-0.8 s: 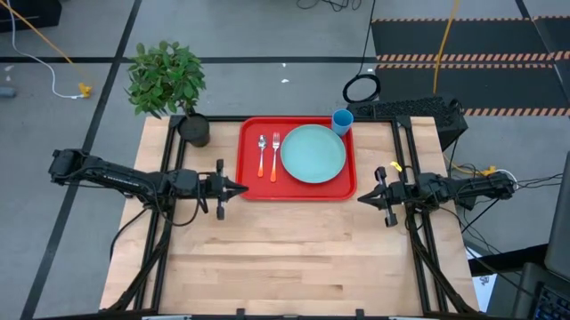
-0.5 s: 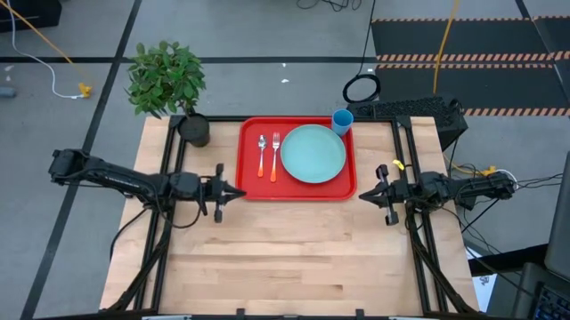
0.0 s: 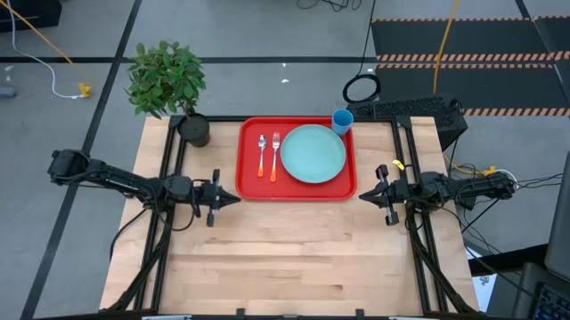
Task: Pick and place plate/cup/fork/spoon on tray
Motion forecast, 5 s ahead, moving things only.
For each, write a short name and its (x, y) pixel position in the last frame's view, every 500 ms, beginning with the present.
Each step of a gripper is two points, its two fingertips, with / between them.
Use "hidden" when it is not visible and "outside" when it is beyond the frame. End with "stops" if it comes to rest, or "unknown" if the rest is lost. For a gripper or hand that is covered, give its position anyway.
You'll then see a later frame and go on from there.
robot's left gripper: (241, 200)/(241, 201) (233, 208)/(233, 208) (224, 203)/(224, 203) (223, 193)/(223, 193) (223, 191)/(223, 191) stops

